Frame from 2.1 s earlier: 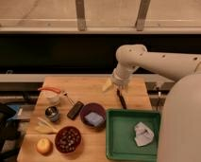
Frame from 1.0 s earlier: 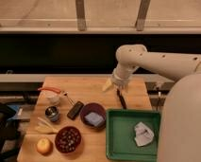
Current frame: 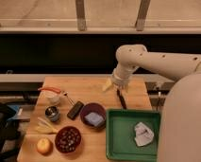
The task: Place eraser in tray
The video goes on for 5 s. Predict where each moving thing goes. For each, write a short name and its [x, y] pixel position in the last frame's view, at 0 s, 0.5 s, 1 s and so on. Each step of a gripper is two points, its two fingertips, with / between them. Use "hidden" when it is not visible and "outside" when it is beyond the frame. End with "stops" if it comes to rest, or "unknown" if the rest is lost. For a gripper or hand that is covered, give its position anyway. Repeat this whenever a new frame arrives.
robot's right gripper: [106, 92]/[127, 92] [106, 90]/[127, 90] [93, 84]/[113, 82] [81, 86]/[100, 81] [80, 88]/[99, 83] [68, 98]/[88, 92] [66, 101]/[85, 95] [66, 104]/[85, 98] [68, 109]/[86, 104] [71, 112]/[87, 108] [77, 110]/[82, 109]

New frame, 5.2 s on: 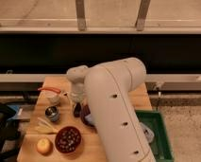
black rectangular eraser: [77, 109] [77, 102] [79, 95] [88, 91] [103, 94] [113, 99] [117, 108] [119, 115] [120, 119] stops
robot's right gripper: [78, 110]/[80, 109] [79, 106]/[80, 106] [80, 96]/[81, 96] [89, 92]/[91, 92] [106, 96]/[108, 96] [118, 103]/[119, 103] [117, 111]/[119, 112] [123, 120]/[124, 120] [122, 121]/[124, 122] [118, 120]/[128, 123] [113, 118]/[133, 124]

